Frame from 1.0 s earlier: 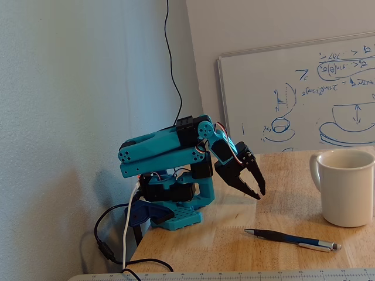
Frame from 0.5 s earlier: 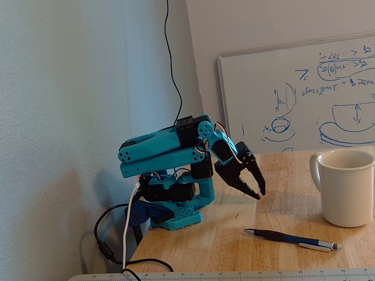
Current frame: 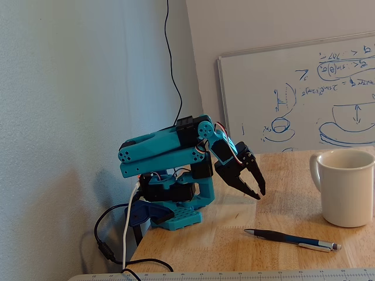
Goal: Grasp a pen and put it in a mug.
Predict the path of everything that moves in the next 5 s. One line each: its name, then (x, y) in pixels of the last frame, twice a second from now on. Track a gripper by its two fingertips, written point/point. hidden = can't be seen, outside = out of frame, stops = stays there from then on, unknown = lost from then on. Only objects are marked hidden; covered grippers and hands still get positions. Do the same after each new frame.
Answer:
blue and black pen: (294, 240) (294, 240) (294, 240) (294, 240) (294, 240) (294, 240) (294, 240) (309, 204) (334, 144) (351, 112) (356, 124)
black robot gripper: (259, 198)/(264, 194) (260, 193)/(265, 188) (272, 176)/(282, 176) (270, 189)/(276, 192) (272, 209)/(270, 216) (286, 220)/(279, 232) (289, 233)/(281, 245) (305, 204)/(301, 213) (331, 146)/(332, 150) (349, 116)/(352, 118) (353, 127)/(358, 129)

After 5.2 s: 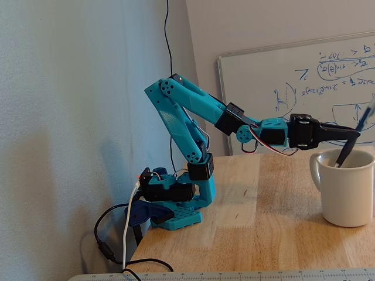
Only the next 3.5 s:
blue and black pen: (358, 129) (352, 180) stops
black robot gripper: (355, 131)/(360, 134) (346, 130)/(350, 133) (314, 150)/(319, 151) (282, 170)/(288, 169) (258, 189)/(263, 185) (260, 197)/(265, 194) stops

